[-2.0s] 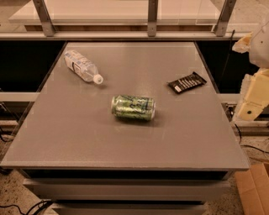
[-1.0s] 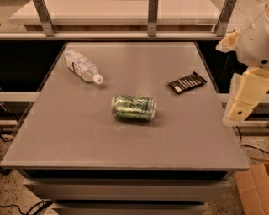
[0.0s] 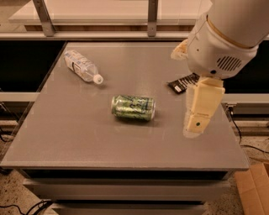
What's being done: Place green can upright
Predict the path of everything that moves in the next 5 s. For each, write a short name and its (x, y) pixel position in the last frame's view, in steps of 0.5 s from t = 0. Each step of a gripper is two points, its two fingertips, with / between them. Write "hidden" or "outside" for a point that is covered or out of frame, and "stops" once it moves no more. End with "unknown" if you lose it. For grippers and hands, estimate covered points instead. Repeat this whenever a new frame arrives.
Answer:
robot gripper with yellow fingers: (190, 134)/(172, 56) (174, 129)/(163, 55) (149, 122)/(145, 57) (138, 124)/(137, 63) (127, 126)/(129, 68) (117, 127)/(121, 75) (113, 127)/(116, 79) (114, 127)/(118, 84) (117, 128)/(120, 86) (118, 126)/(122, 90) (118, 118)/(121, 96)

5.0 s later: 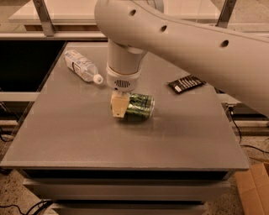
green can: (132, 105) (130, 97) (129, 89) (119, 87) (107, 90) (96, 95) (88, 98) (86, 98) (84, 99) (82, 99) (81, 100)
robot gripper with yellow fingers: (118, 118)/(121, 96) (115, 109)/(117, 86) (112, 97)/(115, 74) (101, 93)/(105, 70) (88, 94)/(93, 70) (77, 97)/(84, 73) (71, 99)/(77, 75) (68, 99)/(75, 75) (67, 99)/(73, 75) (65, 100)/(72, 76) (65, 101)/(71, 77)

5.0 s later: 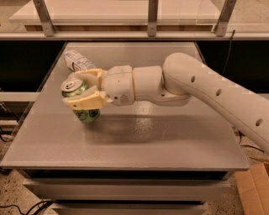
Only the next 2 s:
green can: (81, 100) (79, 102) (81, 105) (82, 108) (82, 108)
robot gripper with yellow fingers: (65, 101)/(71, 77) (63, 103)/(70, 79) (67, 115)/(76, 72) (72, 126)/(84, 64) (77, 122)/(86, 60)

